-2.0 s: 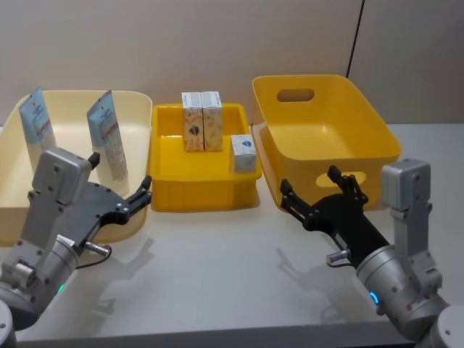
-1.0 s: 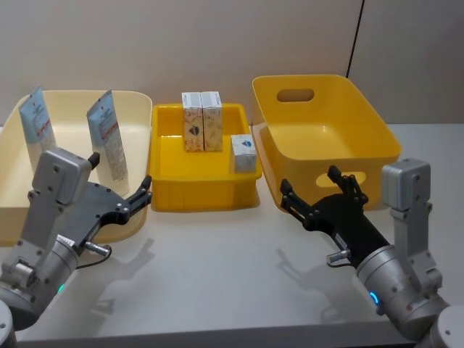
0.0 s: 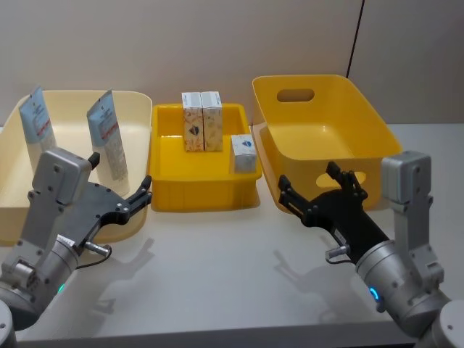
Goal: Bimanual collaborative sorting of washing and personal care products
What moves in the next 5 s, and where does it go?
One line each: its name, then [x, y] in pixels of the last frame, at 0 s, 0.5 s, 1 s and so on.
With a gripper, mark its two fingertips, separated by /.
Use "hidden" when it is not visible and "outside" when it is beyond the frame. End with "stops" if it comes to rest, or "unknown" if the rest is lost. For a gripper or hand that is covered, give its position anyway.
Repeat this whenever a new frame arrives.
robot's right gripper: [283, 180]/[330, 165] [285, 171]/[334, 160] [268, 179]/[316, 170] [252, 180]/[299, 165] [239, 178]/[285, 163] [230, 170]/[275, 157] [219, 163]/[265, 152] [216, 159]/[262, 148] [222, 158]/[267, 148] [220, 156]/[265, 146] [218, 155]/[259, 147]

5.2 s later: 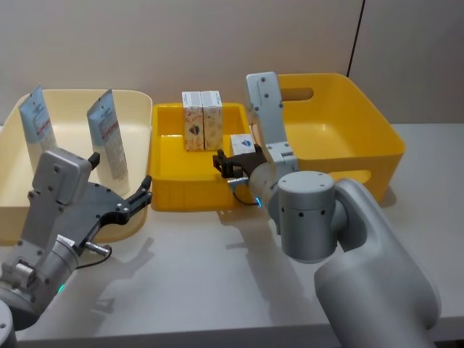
small patterned tissue pack: [243, 157] [238, 157] [237, 157] [232, 142] [254, 100] [282, 51] [310, 2] [322, 24] [330, 49] [323, 81] [315, 114]
robot's right gripper: [221, 154]/[256, 147] [228, 152]/[248, 148] [227, 152]/[247, 148] [223, 142]/[243, 138] [215, 86]/[236, 82] outside outside [325, 2]/outside [321, 36]/[343, 31] [313, 47]/[348, 40] [307, 52]/[354, 41]

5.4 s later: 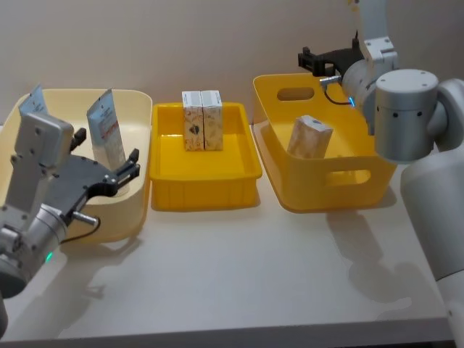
robot's left gripper: [84, 129]/[134, 150] [72, 122]/[121, 139] [67, 121]/[113, 135] [67, 122]/[111, 135] [76, 119]/[118, 132] [86, 119]/[126, 133] [90, 120]/[128, 134] [99, 123]/[121, 131] [104, 125]/[115, 129] stops

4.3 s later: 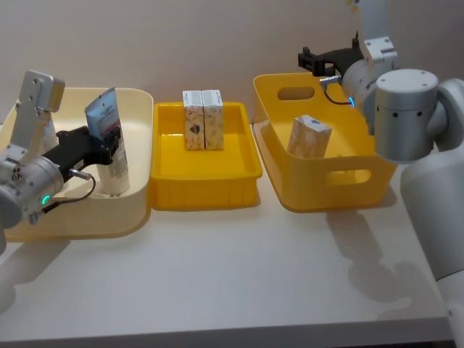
blue and white cleanser tube: [109, 143] [109, 143] [109, 143] [109, 143] [107, 142] [108, 132] [113, 101] [121, 56] [129, 23] [138, 9] [141, 14]
robot's left gripper: [104, 125]/[115, 129] [104, 125]/[115, 129] [104, 125]/[115, 129] [104, 125]/[115, 129] [104, 125]/[115, 129] [102, 118]/[113, 122] [109, 85]/[121, 90] [116, 35]/[129, 41] outside/[134, 3] outside outside/[146, 1]
robot's right gripper: [307, 53]/[354, 42] [307, 53]/[354, 42] [307, 53]/[354, 42] [307, 53]/[354, 42] [307, 53]/[354, 42] [307, 53]/[354, 42] [307, 53]/[354, 42] [308, 49]/[355, 38] [296, 18]/[343, 3] [267, 6]/outside [244, 6]/outside

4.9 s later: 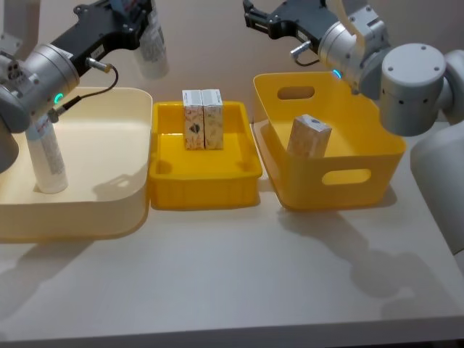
blue and white cleanser tube: [141, 13] [137, 16] [138, 19] [140, 24] [142, 32] [141, 34] [140, 38] [140, 41] [139, 42] [138, 45] [135, 48]
robot's left gripper: outside outside/[142, 2] outside/[144, 3] [133, 6]/[146, 11] [137, 13]/[149, 18] [135, 14]/[148, 19] [135, 18]/[148, 23] [137, 21]/[149, 26] [137, 22]/[149, 28] [137, 26]/[150, 31] [135, 28]/[147, 33]
robot's right gripper: [247, 6]/outside [223, 22]/outside [204, 68]/[236, 34] [197, 81]/[226, 45] [183, 73]/[214, 38] [169, 92]/[197, 57] [167, 80]/[197, 47] [155, 81]/[185, 48] [147, 87]/[176, 53] [134, 93]/[162, 57] [124, 98]/[150, 61]

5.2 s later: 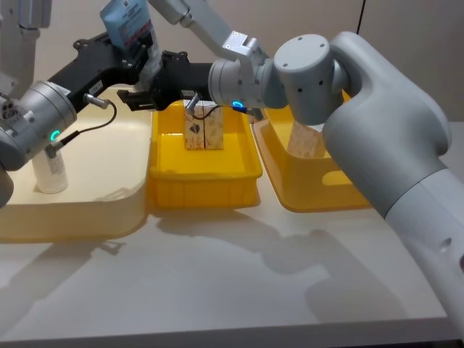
blue and white cleanser tube: [133, 49] [134, 49] [134, 49] [134, 49] [135, 49] [151, 41] [205, 15] [260, 0] [304, 0] [315, 8] [316, 17]
robot's left gripper: [134, 28]/[147, 34] [133, 29]/[146, 34] [133, 29]/[146, 34] [133, 29]/[146, 34] [126, 24]/[157, 37] [117, 21]/[163, 41] stops
robot's right gripper: [123, 97]/[148, 63] [124, 92]/[141, 68] [124, 92]/[140, 69] [123, 92]/[140, 69] [123, 92]/[140, 69] [136, 84]/[153, 61] [190, 56]/[208, 34] [245, 30]/[266, 9] [292, 18]/[317, 1] [327, 19]/[353, 5] [319, 30]/[345, 17]

